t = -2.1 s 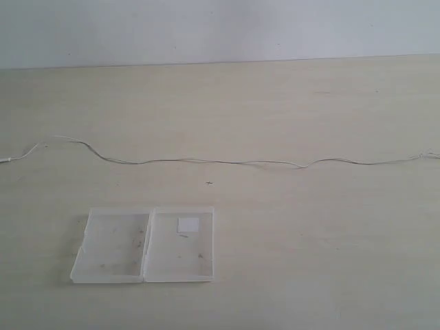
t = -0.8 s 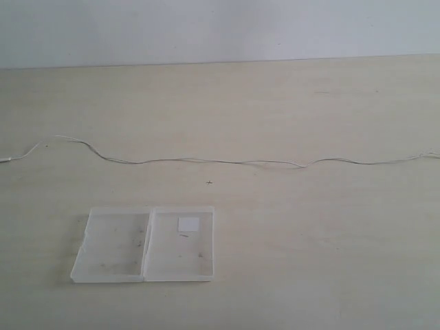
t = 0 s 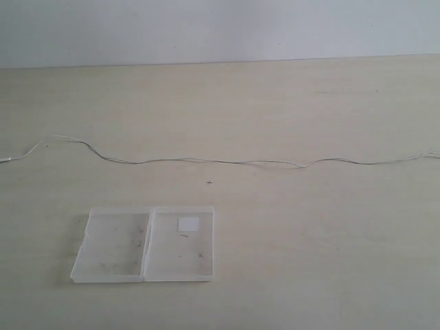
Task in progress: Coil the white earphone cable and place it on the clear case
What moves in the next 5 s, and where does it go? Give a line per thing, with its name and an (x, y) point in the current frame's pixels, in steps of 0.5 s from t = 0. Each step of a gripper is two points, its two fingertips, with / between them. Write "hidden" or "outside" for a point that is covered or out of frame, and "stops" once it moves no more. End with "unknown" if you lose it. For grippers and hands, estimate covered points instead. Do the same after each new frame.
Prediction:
robot's right gripper: outside outside outside outside outside outside (429, 58)/(429, 58) (389, 95)/(395, 92) (325, 151)/(334, 134) (309, 169)/(311, 144) (302, 181)/(301, 154)

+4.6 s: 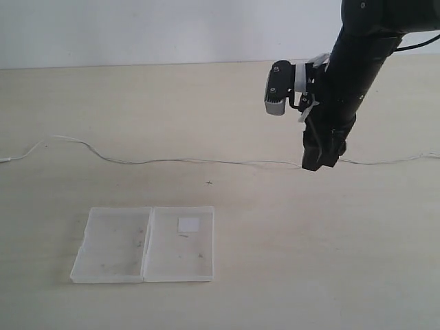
white earphone cable: (221, 161) (221, 161) (221, 161) (221, 161) (221, 161) (221, 161) (221, 160) (225, 154) (251, 134) (277, 114) (295, 103)
robot's right gripper: (308, 170)/(310, 144) (301, 183)/(300, 157) (283, 180)/(281, 152) (276, 172)/(278, 144) (283, 178)/(283, 151) (282, 174)/(283, 148) (281, 169)/(280, 148) (280, 153)/(280, 152) (296, 108)/(296, 107) outside outside

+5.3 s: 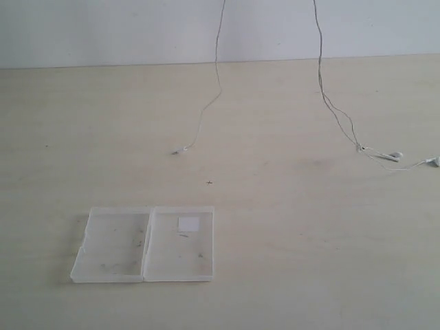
white earphone cable: (302, 100) (274, 103) (264, 106) (265, 106) (268, 102) (259, 97) (257, 101) (255, 104) stops
robot's left gripper: outside outside outside outside outside outside (51, 48)/(51, 48) (100, 31)/(131, 44) (124, 37)/(153, 45) (187, 39)/(226, 54) (200, 58)/(236, 68)

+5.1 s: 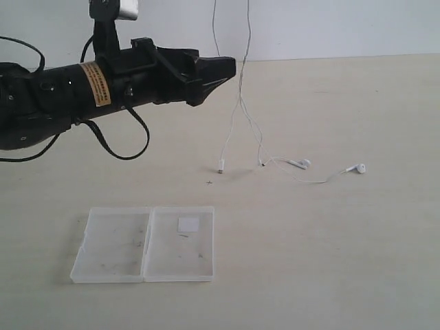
white earphone cable: (256, 107) (256, 107) (256, 107) (257, 107) (257, 106) (257, 105) (258, 104) (259, 103) (263, 103) (267, 100) (238, 103)
robot's left gripper: (200, 55)/(236, 65) (222, 39)/(268, 59) (225, 37)/(275, 50) (226, 46)/(279, 51) (223, 45)/(276, 53) (236, 54)/(257, 59) (236, 72)/(271, 80) (239, 60)/(275, 66) (255, 61)/(257, 61) (258, 49)/(259, 49) (228, 9)/(229, 9)

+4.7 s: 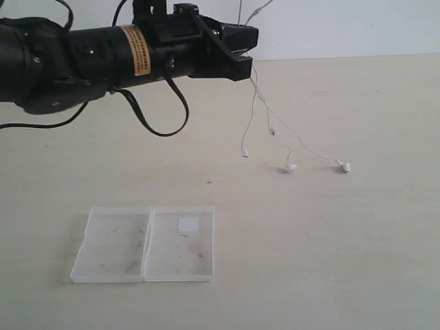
white earphone cable: (268, 100) (218, 105) (226, 85) (231, 78) (228, 88) (227, 91) (232, 90) (232, 90) (221, 88) (205, 91) (230, 97)
robot's left gripper: (256, 37)/(257, 37) outside/(220, 0) outside outside outside outside outside outside outside outside outside
robot's right gripper: outside outside (369, 66)/(370, 66) (322, 113)/(323, 113) (283, 154)/(284, 154) (270, 149)/(270, 149) (264, 156)/(269, 152) (267, 135)/(294, 114) (295, 109)/(332, 85) (288, 99)/(326, 73) (273, 81)/(309, 54)

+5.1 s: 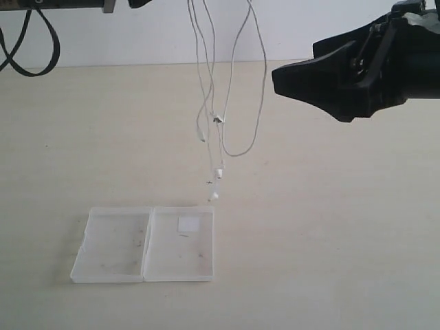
robot's right gripper: (273, 80)/(309, 54) (276, 69)/(315, 50) (283, 62)/(324, 45) (288, 54)/(331, 39) (292, 25)/(336, 27) (314, 12)/(338, 15) (271, 61)/(310, 34) (239, 88)/(276, 54) (193, 96)/(228, 56) (164, 100)/(204, 64) (191, 116)/(231, 74)

